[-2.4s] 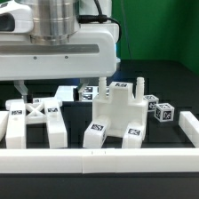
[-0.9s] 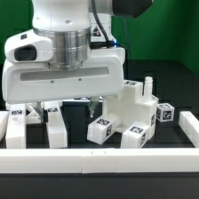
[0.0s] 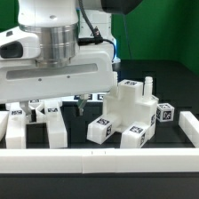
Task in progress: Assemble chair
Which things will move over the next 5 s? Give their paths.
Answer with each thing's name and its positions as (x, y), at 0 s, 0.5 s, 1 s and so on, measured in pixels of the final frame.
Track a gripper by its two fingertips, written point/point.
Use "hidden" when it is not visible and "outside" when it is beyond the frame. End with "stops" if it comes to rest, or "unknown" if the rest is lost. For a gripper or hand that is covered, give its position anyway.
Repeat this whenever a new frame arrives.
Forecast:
white chair backrest: (36, 120) (36, 120) (36, 120) (36, 120) (36, 120) (36, 120) (34, 105) (33, 90) (38, 77) (48, 67) (67, 58)
gripper: (36, 121)/(73, 116) (33, 129)/(69, 124) (39, 130)/(75, 125) (38, 131)/(74, 125) (42, 138)/(77, 133) (42, 138)/(71, 133) (50, 137)/(66, 134) (47, 113)/(63, 110) (47, 95)/(64, 93) (44, 86)/(59, 86) (80, 58)/(96, 58)

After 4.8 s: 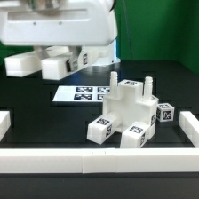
white chair backrest: (54, 60) (88, 54) (127, 49) (129, 51) (134, 61) (135, 63) (135, 65) stops
gripper: (55, 69)/(70, 70) (86, 58)/(101, 58) (123, 57)/(139, 58) (127, 60)/(143, 61) (133, 70)/(150, 71) (134, 75)/(150, 77) (135, 76)/(151, 77) (135, 76)/(151, 77) (134, 76)/(150, 78) (135, 77)/(151, 79) (133, 76)/(149, 78)

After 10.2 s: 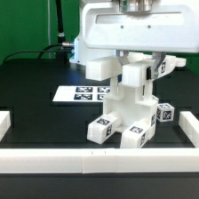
white chair backrest: (135, 67) (135, 67) (136, 67) (139, 69) (141, 71) (141, 81) (145, 88) (151, 89) stops
white chair seat with legs: (126, 115) (126, 115) (127, 116) (129, 116) (131, 116) (132, 115) (135, 111) (140, 107) stops
gripper: (132, 77)/(148, 78) (134, 79)/(150, 81) (134, 79)/(150, 80) (136, 81)/(152, 82) (137, 81)/(153, 83) (138, 86)/(154, 87) (130, 86)/(162, 90) (129, 86)/(165, 90) (129, 78)/(165, 81) (128, 66)/(163, 68) (127, 57)/(160, 58)

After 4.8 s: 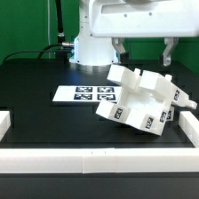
white chair backrest: (151, 89) (151, 88) (146, 87) (144, 87) stops
white chair seat with legs: (140, 107) (140, 107) (139, 108) (138, 112) stops
gripper: (127, 62)/(160, 63) (123, 64)/(155, 65) (122, 72)/(154, 75) (124, 82)/(157, 86) (117, 74)/(153, 75) (107, 70)/(144, 69) (97, 70)/(130, 65) (98, 72)/(122, 64) (94, 75)/(113, 66) (93, 84)/(111, 75) (106, 87)/(127, 78)

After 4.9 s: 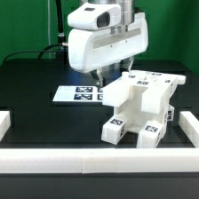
white chair backrest: (144, 88) (146, 89) (151, 90) (160, 94) (164, 96) (171, 97) (176, 99) stops
white chair seat with legs: (137, 113) (136, 114) (138, 114) (145, 119) (149, 121) (154, 122) (158, 123) stops
gripper: (104, 86)/(124, 78) (105, 87)/(126, 79) (119, 90)/(141, 81) (127, 93)/(150, 85) (128, 96)/(152, 88) (134, 98)/(160, 91) (136, 100)/(164, 93) (133, 97)/(161, 91) (135, 96)/(162, 90) (148, 97)/(174, 92) (151, 100)/(177, 95)

